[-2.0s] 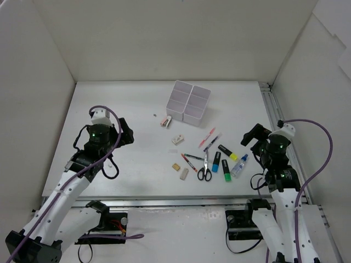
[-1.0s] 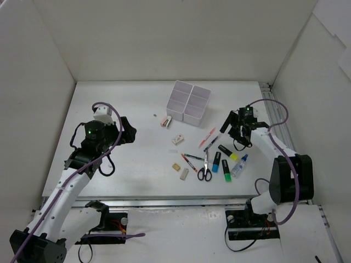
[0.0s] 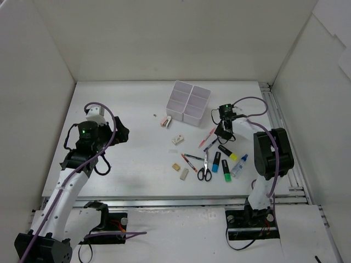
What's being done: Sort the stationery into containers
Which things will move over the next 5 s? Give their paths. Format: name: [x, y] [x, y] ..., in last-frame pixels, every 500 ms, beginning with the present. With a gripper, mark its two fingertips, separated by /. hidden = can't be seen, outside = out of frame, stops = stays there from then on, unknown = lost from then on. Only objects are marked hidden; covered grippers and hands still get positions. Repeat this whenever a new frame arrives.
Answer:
dark blue pen: [212, 142] [214, 143] [215, 144] [216, 144] [218, 146] [218, 146] [218, 146] [220, 146] [219, 130] [208, 85] hidden
robot's left gripper: [110, 133]/[128, 130] [106, 134]/[125, 130] [107, 135]/[125, 132] [105, 135]/[123, 131] [105, 136]/[123, 132] [106, 136]/[123, 132] [106, 136]/[124, 131] [103, 136]/[121, 131] [102, 136]/[120, 132] [103, 136]/[121, 131] [105, 134]/[122, 130]
robot's right gripper: [219, 137]/[222, 138] [222, 128]/[222, 128] [221, 120]/[222, 121] [214, 137]/[217, 139] [212, 137]/[216, 138] [218, 133]/[222, 136] [222, 142]/[227, 144] [224, 143]/[224, 144] [221, 125]/[222, 125] [209, 72]/[209, 72] [201, 75]/[201, 75]

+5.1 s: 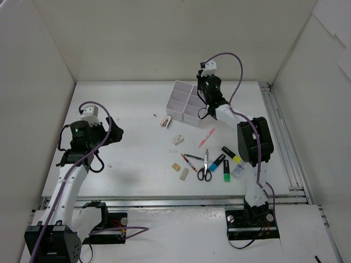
pink pen: [207, 138] [207, 138] [207, 138] [207, 138] [207, 138] [207, 138] [207, 138] [208, 135] [210, 115] [213, 103] [215, 103]
robot's left gripper: [105, 134]/[123, 131] [113, 134]/[130, 133] [169, 112]/[182, 124] [202, 124]/[210, 137] [203, 133]/[209, 141] [203, 137]/[208, 142] [204, 142]/[206, 143] [202, 143]/[202, 143] [207, 115]/[207, 115] stops
robot's right gripper: [201, 76]/[201, 76] [196, 84]/[205, 83] [223, 88]/[241, 95] [256, 123]/[274, 136] [257, 130]/[274, 143] [257, 130]/[275, 143] [259, 131]/[276, 144] [260, 131]/[278, 144] [243, 124]/[261, 132] [214, 109]/[226, 114] [213, 104]/[214, 104]

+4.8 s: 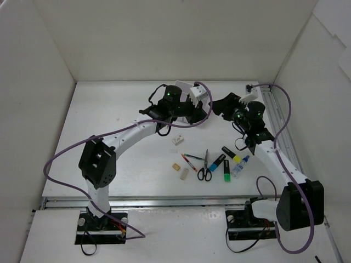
pink pen: [214, 104] [215, 102] [206, 91] hidden hidden [206, 100] stops
red pen: [189, 163] [189, 163] [189, 163] [189, 163] [189, 163] [189, 163] [189, 163] [189, 163] [188, 164] [188, 157] [198, 151]
robot's left gripper: [208, 117]/[208, 117] [203, 111]/[210, 121] [149, 115]/[163, 119] [141, 130]/[156, 133] [142, 135]/[158, 138] [145, 142]/[160, 147] [144, 140]/[159, 146] [147, 142]/[161, 150] [152, 141]/[165, 151] [160, 107]/[170, 123] [165, 114]/[169, 132]
robot's right gripper: [211, 104]/[218, 107] [213, 99]/[213, 99] [205, 75]/[205, 75] [204, 78]/[204, 78] [195, 89]/[208, 86] [190, 143]/[201, 139] [189, 159]/[194, 157] [189, 165]/[193, 164] [190, 165]/[190, 165] [191, 162]/[191, 162] [199, 147]/[199, 147]

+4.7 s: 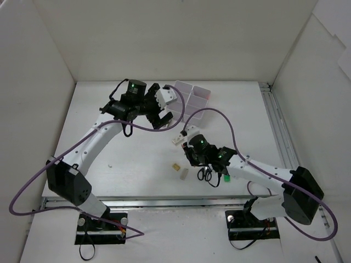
red pen: [188, 155] [203, 149] [218, 144] [221, 144] [223, 143] [224, 143] [224, 143] [224, 142] [225, 142] [223, 141] [207, 141]
clear pen cap: [173, 151] hidden hidden hidden hidden hidden hidden hidden hidden hidden [167, 95]
robot's left gripper: [162, 104]/[170, 122] [165, 132]/[167, 147] [175, 145]/[176, 157] [175, 152]/[176, 157] [178, 150]/[179, 157] [175, 149]/[178, 158] [170, 149]/[172, 157] [174, 151]/[175, 155] [174, 154]/[175, 155] [174, 145]/[174, 145] [168, 96]/[169, 97]
robot's right gripper: [190, 157]/[190, 156] [207, 146]/[207, 145] [218, 145]/[218, 145] [221, 146]/[222, 146] [225, 145]/[225, 145] [224, 145]/[225, 145] [224, 145]/[225, 145] [223, 144]/[224, 144] [225, 143]/[226, 142] [225, 142]/[226, 142] [208, 142]/[208, 142]

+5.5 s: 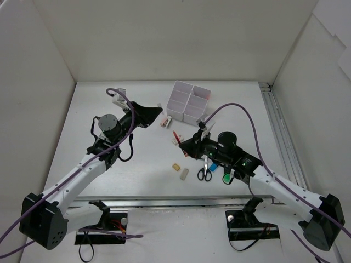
red pen: [180, 144] [176, 139] [172, 135] [170, 132] [170, 132] [171, 131] [171, 131] [171, 131] [171, 131] [172, 127] [174, 123]
clear pen cap: [160, 107] [161, 110] [159, 109] [162, 110] [162, 110] [162, 110] [161, 109] [161, 109] [162, 110] [165, 110] [168, 109]
robot's left gripper: [161, 109]/[161, 109] [162, 110]/[162, 109] [160, 110]/[160, 110] [163, 111]/[163, 111] [163, 111]/[163, 111] [163, 111]/[163, 111] [161, 110]/[161, 110] [162, 111]/[162, 111] [163, 112]/[163, 112] [166, 112]/[167, 112] [170, 112]/[170, 112]
robot's right gripper: [180, 145]/[181, 145] [175, 142]/[175, 142] [173, 136]/[173, 136] [171, 134]/[171, 133] [171, 133]/[172, 132] [172, 133]/[172, 132] [172, 133]/[173, 133] [172, 133]/[173, 132] [172, 131]/[173, 131] [173, 128]/[173, 127] [176, 125]/[176, 125]

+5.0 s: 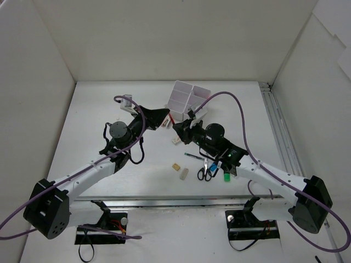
red pen: [174, 124] [181, 114] [187, 103] [201, 121] [230, 140] [239, 147] [240, 147] [240, 148] [227, 141] [210, 135] [198, 140]
clear pen cap: [167, 108] [179, 120] [182, 137] [188, 140] hidden hidden hidden hidden hidden [180, 145] [176, 155]
robot's left gripper: [169, 111]/[170, 111] [179, 119]/[179, 119] [180, 138]/[180, 138] [171, 126]/[180, 130] [193, 135]/[197, 144] [190, 144]/[192, 149] [193, 142]/[194, 145] [192, 145]/[192, 146] [186, 147]/[186, 147] [179, 154]/[179, 154] [174, 163]/[175, 163]
robot's right gripper: [176, 125]/[176, 125] [181, 116]/[182, 116] [188, 104]/[189, 104] [201, 122]/[201, 122] [237, 143]/[237, 143] [238, 148]/[238, 148] [238, 148]/[239, 148] [240, 148]/[240, 148] [228, 141]/[229, 141] [206, 123]/[206, 123] [194, 141]/[194, 141]

